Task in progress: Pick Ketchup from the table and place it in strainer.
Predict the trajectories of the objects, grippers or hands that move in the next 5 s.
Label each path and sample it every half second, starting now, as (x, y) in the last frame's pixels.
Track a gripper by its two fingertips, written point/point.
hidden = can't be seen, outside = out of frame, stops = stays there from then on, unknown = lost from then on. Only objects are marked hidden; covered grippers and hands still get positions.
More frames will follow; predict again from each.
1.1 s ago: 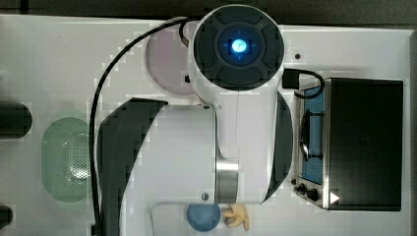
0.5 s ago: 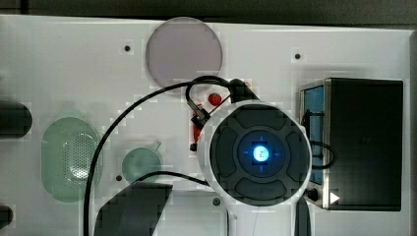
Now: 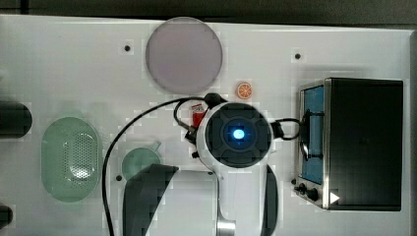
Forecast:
red ketchup bottle: (199, 130) (199, 130) (199, 130) (200, 130) (201, 128) (203, 121) (195, 125) (162, 130) (116, 140) (55, 156) (65, 165)
gripper: (233, 161)/(199, 144) (224, 158)/(192, 157) (222, 143)/(193, 147) (220, 145)/(194, 148) (215, 143)/(192, 146) (215, 135)/(196, 138) (219, 132)/(197, 136) (190, 116)/(162, 122) (104, 146)/(78, 151) (52, 169)/(25, 171) (76, 179)/(48, 180)

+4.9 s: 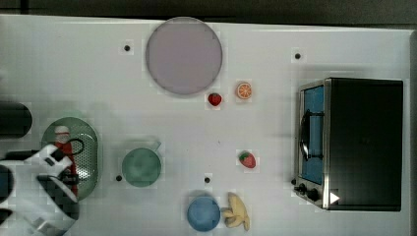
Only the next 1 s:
gripper: (70, 178)/(45, 179) (82, 169)/(50, 167) (95, 119)/(57, 109)

